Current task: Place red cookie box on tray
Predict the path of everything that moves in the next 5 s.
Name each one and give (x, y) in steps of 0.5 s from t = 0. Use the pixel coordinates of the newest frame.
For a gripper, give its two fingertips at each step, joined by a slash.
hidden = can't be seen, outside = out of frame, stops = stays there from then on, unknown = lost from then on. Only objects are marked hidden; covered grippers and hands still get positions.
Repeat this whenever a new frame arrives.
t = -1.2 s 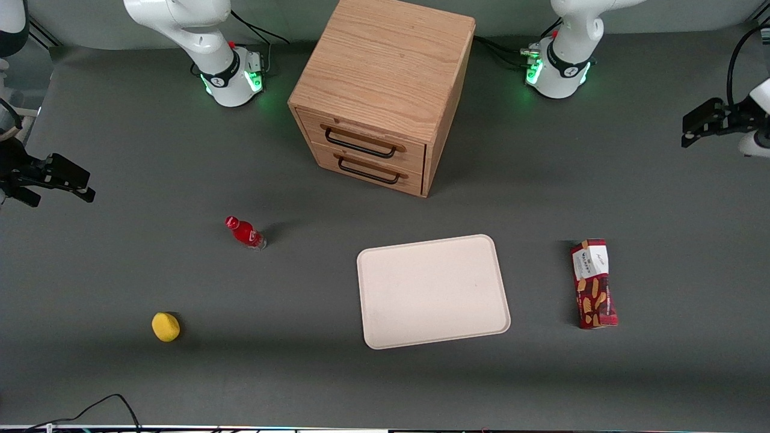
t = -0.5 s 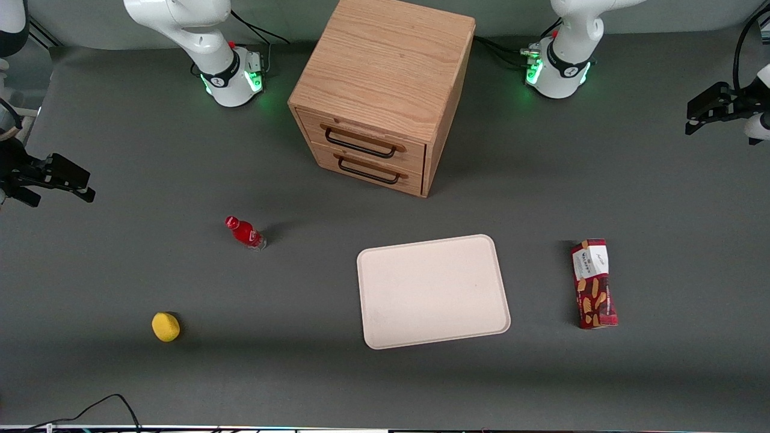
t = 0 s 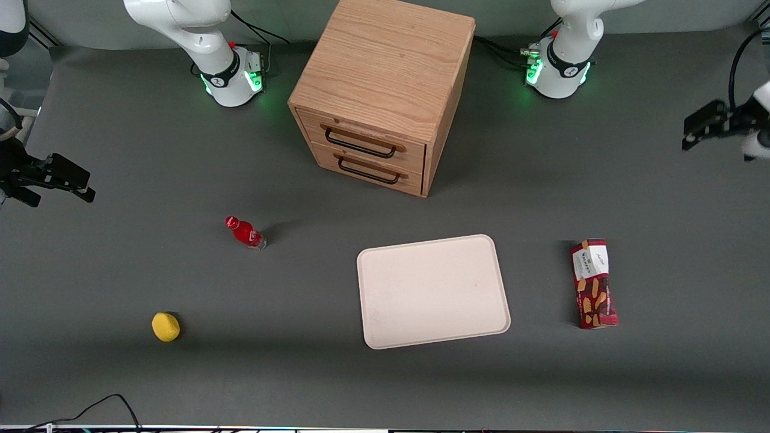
red cookie box: (593, 284) (593, 284) (593, 284) (594, 285) (601, 286) (573, 273) (514, 263) (480, 281) stops
gripper: (684, 150)/(741, 160) (638, 254)/(682, 260) (597, 296)/(633, 295) (592, 298)/(612, 298) (605, 303)/(607, 303) (599, 286)/(602, 286) (511, 278)/(513, 278) (483, 296)/(486, 295) (479, 299)/(494, 297) (516, 299)/(556, 293) (637, 242)/(687, 246)

